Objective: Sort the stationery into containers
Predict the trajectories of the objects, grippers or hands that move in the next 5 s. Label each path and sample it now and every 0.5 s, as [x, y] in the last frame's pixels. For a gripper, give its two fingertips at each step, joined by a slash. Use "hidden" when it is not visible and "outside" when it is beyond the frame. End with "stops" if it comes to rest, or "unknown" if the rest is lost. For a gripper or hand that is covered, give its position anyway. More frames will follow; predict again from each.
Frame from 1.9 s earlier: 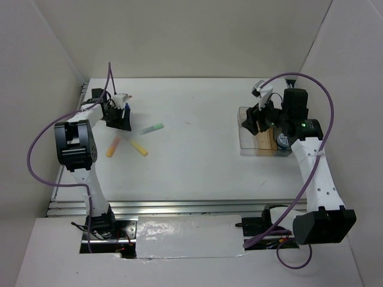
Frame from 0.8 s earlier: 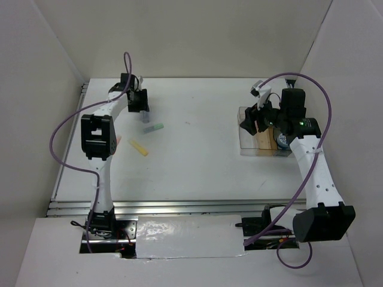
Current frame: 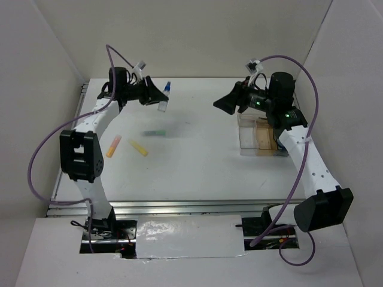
clear spray bottle with blue cap: [165, 97] [177, 99] [185, 102] [194, 103] [224, 103] [259, 116] [265, 133] [267, 138] stops
robot's left gripper: [165, 101]/[168, 99] [178, 102]/[180, 101] [186, 105]/[188, 105] [189, 107]/[190, 107] [166, 107]/[177, 107] [157, 108]/[171, 110] [141, 108]/[158, 109] [115, 98]/[130, 100] [99, 103]/[112, 104] [104, 108]/[117, 108] [112, 108]/[120, 109]
robot's right gripper: [214, 103]/[221, 98] [192, 90]/[198, 89] [186, 91]/[191, 91] [186, 89]/[188, 89] [225, 88]/[228, 87] [255, 110]/[259, 109] [261, 125]/[265, 124] [259, 129]/[265, 128] [252, 114]/[261, 112] stops

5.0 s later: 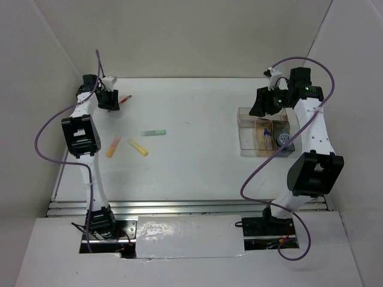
red pen: [119, 103] [129, 99] [140, 94] [166, 85] [180, 93] [184, 94] [237, 96] [258, 104] [256, 113] stops
robot's left gripper: [112, 108]/[120, 109] [123, 110]/[124, 111] [139, 101]/[139, 101] [168, 93]/[168, 93] [177, 102]/[176, 103] [179, 104]/[178, 105] [157, 101]/[169, 105] [144, 111]/[159, 114] [127, 115]/[144, 116] [127, 118]/[142, 122] [143, 121]/[152, 129]
robot's right gripper: [250, 114]/[258, 111] [249, 113]/[257, 111] [239, 91]/[249, 89] [201, 89]/[206, 83] [179, 89]/[185, 83] [180, 86]/[180, 86] [240, 82]/[240, 82] [263, 105]/[263, 105] [259, 113]/[259, 111] [258, 115]/[259, 107] [252, 105]/[259, 95]

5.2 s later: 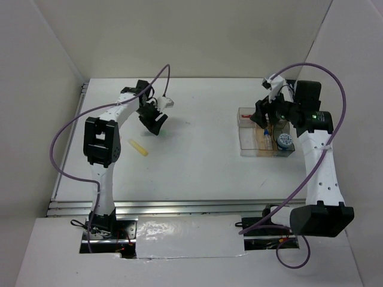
green highlighter: [153, 133] [154, 133] [171, 121] [191, 118] [190, 118] [191, 116] [235, 111] [245, 129] [243, 135] [243, 138] [243, 139]
robot's left gripper: [150, 126]/[158, 134] [150, 135]/[154, 140] [171, 113]/[174, 116] [188, 120]/[191, 123] [188, 120]/[192, 123] [190, 118]/[193, 121] [140, 113]/[158, 114] [129, 121]/[147, 123] [121, 135]/[139, 135] [125, 140]/[139, 148] [133, 140]/[133, 153]
robot's right gripper: [250, 117]/[260, 108] [246, 125]/[257, 117] [227, 110]/[237, 106] [196, 101]/[207, 100] [193, 106]/[201, 106] [191, 110]/[193, 110] [242, 103]/[245, 102] [242, 126]/[245, 126] [244, 132]/[250, 130] [241, 129]/[252, 126] [246, 125]/[261, 121]

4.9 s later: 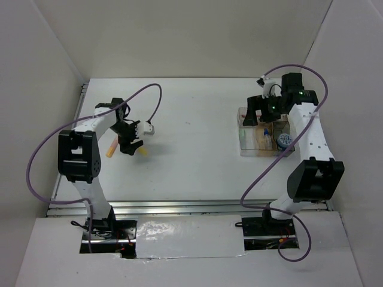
yellow highlighter: [138, 147] [138, 149] [142, 152] [170, 125] [180, 111] [181, 113] [180, 120] stops
robot's left gripper: [132, 142]/[133, 155] [135, 142]/[133, 153] [139, 158]/[139, 163] [175, 121]/[177, 124] [182, 113]/[182, 113] [182, 116]/[182, 116] [181, 124]/[181, 123] stops
robot's right gripper: [244, 124]/[259, 120] [258, 126]/[276, 120] [248, 127]/[262, 123] [228, 116]/[236, 118] [209, 115]/[211, 113] [191, 114]/[192, 115] [184, 110]/[185, 109] [179, 115]/[181, 113] [178, 114]/[180, 113] [177, 115]/[178, 115] [176, 114]/[177, 114]

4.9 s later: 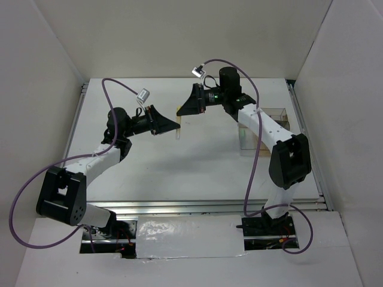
yellow highlighter: [178, 123] [183, 126] [234, 126] [248, 132] [247, 137] [247, 140] [247, 140] hidden [247, 140] stops
orange highlighter: hidden hidden [114, 146] [114, 146] [114, 146] [114, 146] [114, 146] [133, 142] [165, 152] hidden hidden
robot's left gripper: [179, 126]/[180, 125] [178, 127]/[182, 124] [132, 116]/[146, 110] [104, 132]/[123, 126] [95, 145]/[114, 146] [100, 146]/[113, 149] [112, 144]/[120, 146] [131, 143]/[135, 143] [170, 147]/[173, 147] [173, 159]/[176, 159] [174, 161]/[177, 161]
robot's right gripper: [176, 114]/[177, 114] [178, 117]/[179, 117] [234, 113]/[238, 112] [248, 125]/[252, 125] [246, 131]/[256, 129] [240, 120]/[250, 118] [245, 114]/[256, 106] [222, 135]/[232, 113] [181, 167]/[175, 153] [170, 179]/[163, 170] [168, 173]/[162, 164]

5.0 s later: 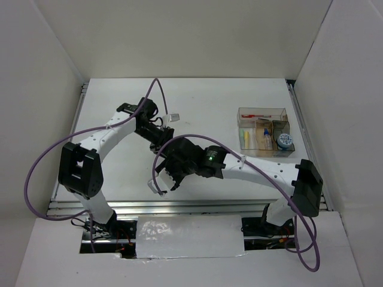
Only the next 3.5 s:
orange highlighter: hidden hidden hidden [238, 122] [246, 127] [250, 133] [251, 138] [251, 139]
robot's left gripper: [174, 161]/[177, 161] [175, 162]/[177, 161] [168, 155]/[179, 156] [135, 119]/[151, 119] [129, 119]/[147, 119] [127, 121]/[144, 119] [125, 125]/[143, 123] [119, 120]/[137, 120]
robot's right gripper: [168, 172]/[162, 164] [169, 170]/[165, 165] [171, 170]/[168, 167] [215, 126]/[217, 123] [244, 124]/[247, 123] [247, 128]/[251, 127] [245, 132]/[253, 131] [246, 110]/[266, 105]

